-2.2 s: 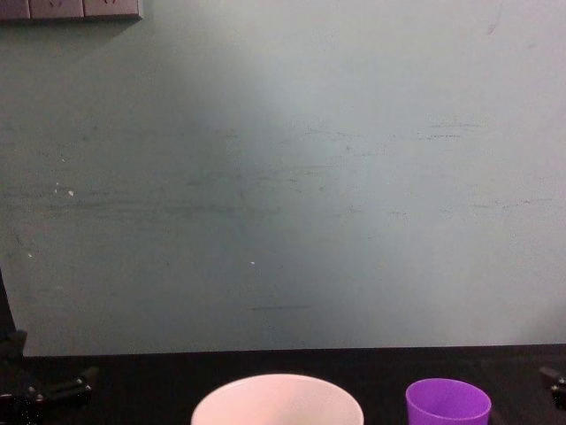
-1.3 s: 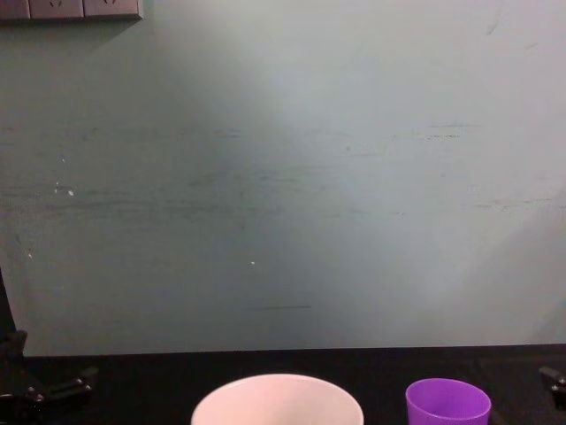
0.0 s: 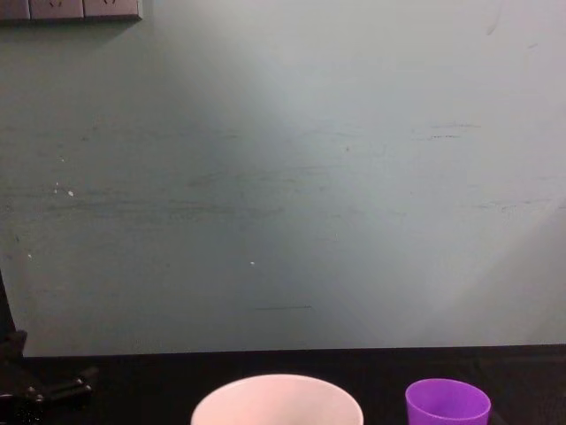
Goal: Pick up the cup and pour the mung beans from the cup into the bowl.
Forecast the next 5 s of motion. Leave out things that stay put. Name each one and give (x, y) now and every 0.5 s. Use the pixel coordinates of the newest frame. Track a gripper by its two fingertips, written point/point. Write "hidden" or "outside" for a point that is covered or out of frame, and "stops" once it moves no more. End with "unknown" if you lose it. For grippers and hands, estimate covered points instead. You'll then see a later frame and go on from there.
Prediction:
purple plastic cup: (448, 418) (448, 418) (448, 418) (446, 417) (447, 401) (448, 369) (447, 333) stops
right gripper: outside (458, 423)/(514, 402) (426, 423)/(484, 404) (407, 423)/(463, 406) (401, 400)/(458, 379) (401, 359)/(460, 340) (399, 319)/(460, 303) stops

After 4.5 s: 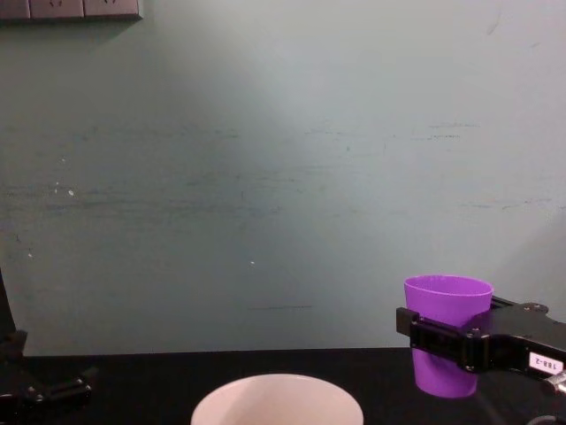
purple plastic cup: (447, 334) (447, 334) (447, 334) (447, 334) (447, 334) (447, 334) (447, 334) (435, 335) (412, 334) (366, 328) (343, 333)
right gripper: (399, 320)/(460, 304) (399, 320)/(460, 304) (399, 320)/(460, 304) (399, 320)/(460, 304) (399, 320)/(460, 304) (399, 320)/(460, 304) (399, 320)/(460, 304) (386, 328)/(444, 301) (364, 337)/(416, 297) (324, 348)/(359, 286) (314, 363)/(328, 290)

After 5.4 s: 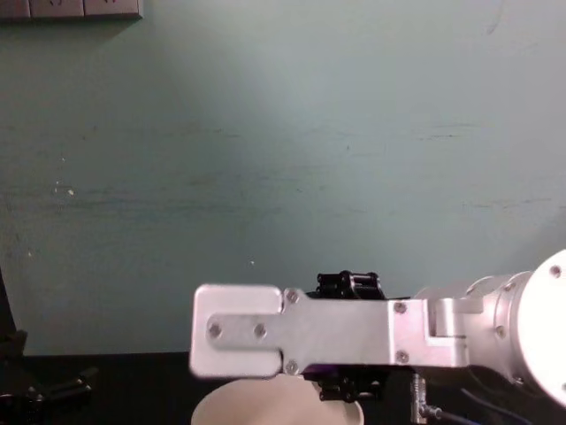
purple plastic cup: (334, 339) (325, 344) (320, 348) (318, 351) (318, 351) (316, 351) stops
mung beans: hidden hidden hidden (296, 380) (291, 383) (291, 384) (293, 384) (293, 384) (291, 388) (292, 389) (288, 396)
right gripper: (305, 374)/(309, 297) (306, 382)/(294, 305) (306, 387)/(287, 311) (307, 390)/(282, 317) (307, 390)/(281, 319) (306, 390)/(280, 318) (308, 390)/(281, 319) (308, 389)/(280, 318) (307, 390)/(277, 319) (310, 389)/(277, 318) (313, 385)/(276, 318)

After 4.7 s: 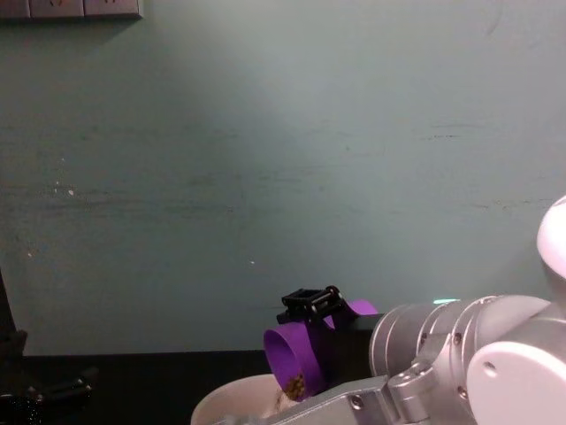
purple plastic cup: (317, 349) (316, 346) (317, 343) (317, 342) (314, 341) (324, 292) (359, 230) (405, 255) (423, 319) (425, 336) (427, 353)
mung beans: (294, 389) (285, 400) (279, 407) hidden hidden hidden hidden hidden hidden hidden hidden
right gripper: (311, 388)/(278, 317) (315, 383)/(274, 318) (318, 380)/(271, 321) (320, 379)/(266, 325) (317, 378)/(263, 324) (311, 328)/(285, 264) (321, 251)/(348, 189) (358, 253)/(413, 222) (378, 309)/(434, 290) (380, 326)/(437, 306) (383, 342)/(440, 322)

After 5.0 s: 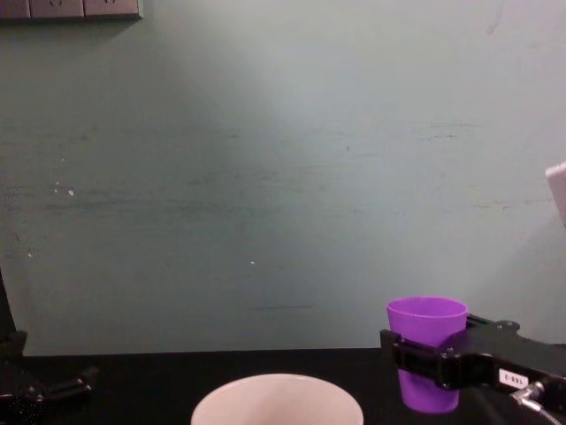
purple plastic cup: (427, 353) (428, 371) (429, 388) (430, 399) (432, 407) stops
right gripper: (383, 342)/(440, 322) (384, 362)/(440, 341) (385, 382)/(441, 360) (386, 394)/(447, 369) (386, 401)/(456, 372) (390, 375)/(457, 347) (436, 322)/(505, 303) (483, 327)/(550, 310) (507, 364)/(564, 344) stops

